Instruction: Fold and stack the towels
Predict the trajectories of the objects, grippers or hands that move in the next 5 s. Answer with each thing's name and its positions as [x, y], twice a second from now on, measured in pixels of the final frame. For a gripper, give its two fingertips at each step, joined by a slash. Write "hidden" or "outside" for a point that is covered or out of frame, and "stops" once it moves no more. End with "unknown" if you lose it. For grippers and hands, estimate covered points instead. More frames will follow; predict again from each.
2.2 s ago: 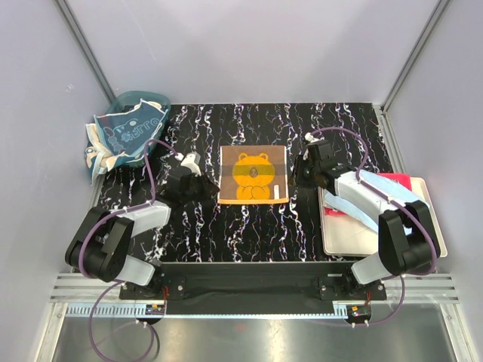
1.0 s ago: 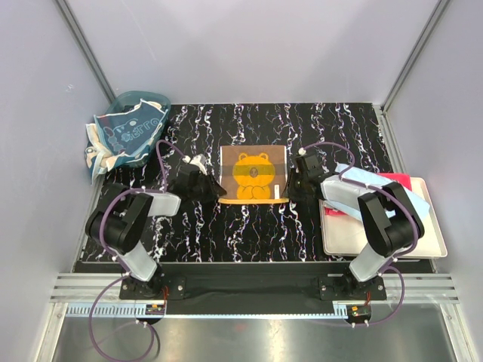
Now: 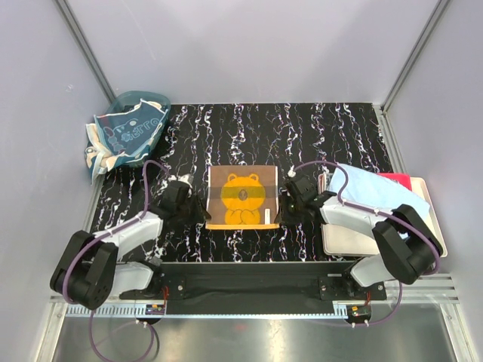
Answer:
robot's left gripper: [205, 217]/[209, 216] [207, 178]/[211, 177] [224, 168]/[225, 168] [222, 170]/[224, 169] [221, 169]/[222, 168] [220, 168]/[221, 168] [218, 165]/[220, 164] [211, 164]/[215, 162] [206, 166]/[212, 164] [207, 166]/[214, 164] [210, 165]/[215, 163]
robot's right gripper: [276, 221]/[281, 222] [268, 183]/[269, 183] [240, 178]/[240, 178] [245, 165]/[245, 165] [248, 166]/[248, 166] [264, 165]/[264, 165] [274, 163]/[274, 163] [278, 163]/[280, 163] [279, 161]/[283, 162] [279, 164]/[284, 166] [277, 165]/[282, 166]

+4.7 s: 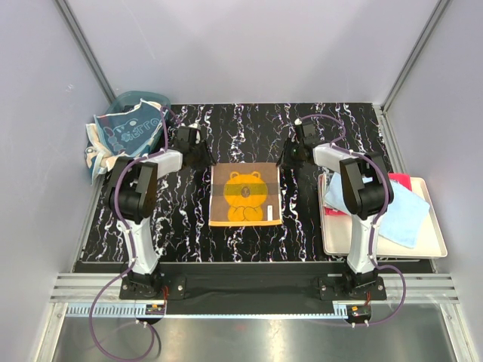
brown bear towel: [245, 195] [245, 195] [245, 194] [244, 179] [242, 172] [241, 177] [240, 179] stops
robot's left gripper: [208, 165]/[214, 163] [211, 164]/[215, 163] [213, 163]/[214, 162] [212, 138]/[212, 138] [211, 145]/[211, 145] [209, 154]/[209, 154] [206, 163]/[206, 163] [204, 169]/[204, 169] [203, 177]/[203, 177] [203, 183]/[203, 183] [199, 186]/[203, 184]
robot's right gripper: [278, 165]/[283, 167] [277, 164]/[282, 165] [278, 163]/[278, 163] [277, 143]/[277, 143] [281, 148]/[281, 148] [280, 160]/[280, 160] [275, 169]/[275, 169] [275, 176]/[275, 176] [274, 183]/[274, 183] [274, 187]/[274, 187] [273, 188]/[281, 189]

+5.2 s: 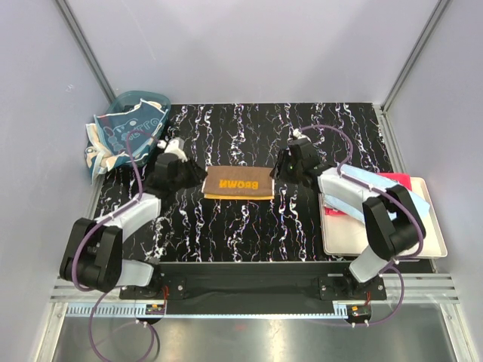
brown bear towel: [239, 183] [239, 183] [239, 183] [242, 183] [252, 188] [277, 195] [306, 193] [319, 178] [324, 165] [334, 172] [344, 187]
robot's left gripper: [202, 174]/[206, 173] [236, 188]/[239, 188] [238, 190]/[241, 190] [240, 191]/[243, 191] [245, 187]/[248, 187] [227, 189]/[231, 190] [221, 198]/[225, 200] [221, 202]/[225, 204] [222, 203]/[226, 205] [223, 206]/[227, 208] [225, 209]/[229, 211]
robot's right gripper: [272, 175]/[282, 177] [268, 179]/[281, 182] [266, 179]/[277, 182] [270, 182]/[272, 182] [283, 187]/[283, 187] [307, 191]/[307, 191] [328, 176]/[328, 176] [329, 158]/[329, 158] [340, 143]/[340, 143] [362, 157]/[362, 157] [377, 185]/[377, 185]

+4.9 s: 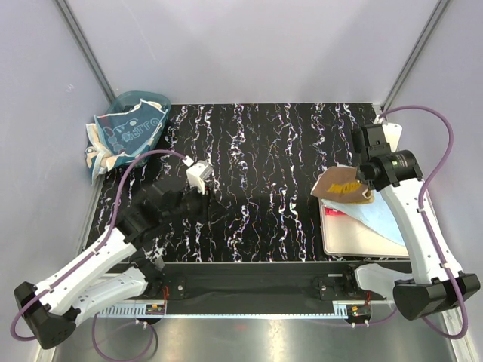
brown bear towel: [343, 186] [348, 191] [353, 200] stops
teal and cream Doraemon towel: [125, 137] [125, 137] [125, 137] [125, 137] [125, 137] [125, 137] [125, 137] [125, 137] [125, 137] [126, 135] [133, 129]
robot's left gripper: [224, 209]/[228, 211] [226, 211]/[230, 213] [225, 212]/[229, 214] [224, 212]/[229, 214] [196, 162]/[205, 160] [140, 142]/[150, 132] [136, 151]/[145, 142] [139, 151]/[146, 144] [143, 146]/[143, 146] [136, 121]/[136, 121] [136, 96]/[136, 96]
robot's right gripper: [374, 178]/[374, 178] [384, 193]/[384, 193] [378, 197]/[399, 206] [361, 174]/[387, 188] [276, 129]/[301, 133] [253, 139]/[276, 139] [251, 139]/[273, 139] [251, 141]/[274, 141] [252, 141]/[274, 141] [249, 137]/[271, 137] [247, 130]/[269, 130]

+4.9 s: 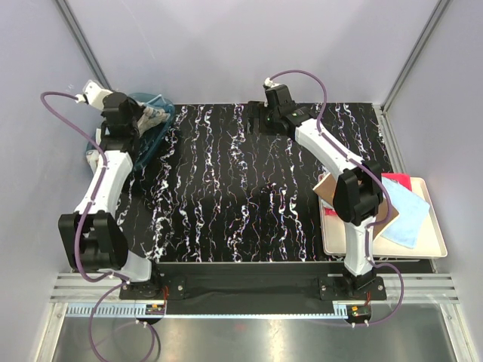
teal and cream Doraemon towel: [129, 130] [147, 124] [165, 118] [205, 112] [236, 124] [238, 147] [238, 158] stops
robot's left gripper: [132, 101]/[132, 101] [144, 62]/[144, 62] [152, 43]/[152, 43] [200, 36]/[200, 36] [214, 22]/[214, 22] [213, 119]/[221, 116] [233, 143]/[242, 143] [236, 175]/[247, 178] [235, 183]/[244, 187] [238, 187]/[248, 191] [242, 191]/[242, 191]
robot's right gripper: [247, 131]/[269, 131] [248, 129]/[270, 129] [251, 130]/[274, 129] [264, 114]/[290, 114] [265, 124]/[290, 123] [264, 157]/[286, 158] [256, 195]/[271, 196] [249, 201]/[261, 202] [250, 198]/[254, 199] [254, 200]/[256, 200] [255, 200]/[256, 200]

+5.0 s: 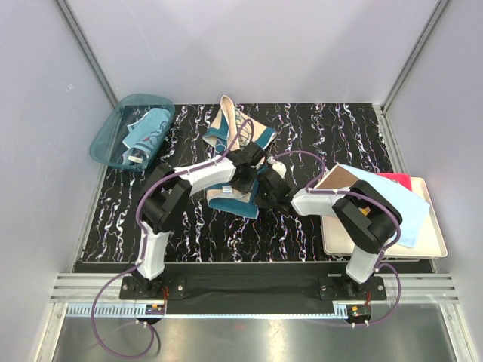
teal and cream Doraemon towel: [239, 159] [239, 167] [235, 183] [235, 185] [235, 186] [235, 186] [234, 184] [234, 183] [231, 166] [224, 171] [217, 176]
robot's left gripper: [242, 191]/[243, 191] [211, 188]/[211, 188] [188, 219]/[188, 219] [184, 230]/[193, 225] [180, 231]/[191, 226] [180, 231]/[191, 225] [184, 230]/[187, 229] [189, 224]/[189, 224] [192, 172]/[192, 172] [178, 110]/[178, 110] [168, 81]/[168, 81]
robot's right gripper: [255, 200]/[256, 200] [264, 206]/[266, 206] [276, 217]/[281, 217] [276, 231]/[288, 231] [277, 234]/[289, 234] [276, 236]/[287, 237] [270, 232]/[275, 233] [283, 233]/[283, 233] [280, 178]/[280, 178] [281, 97]/[281, 97] [301, 67]/[301, 67]

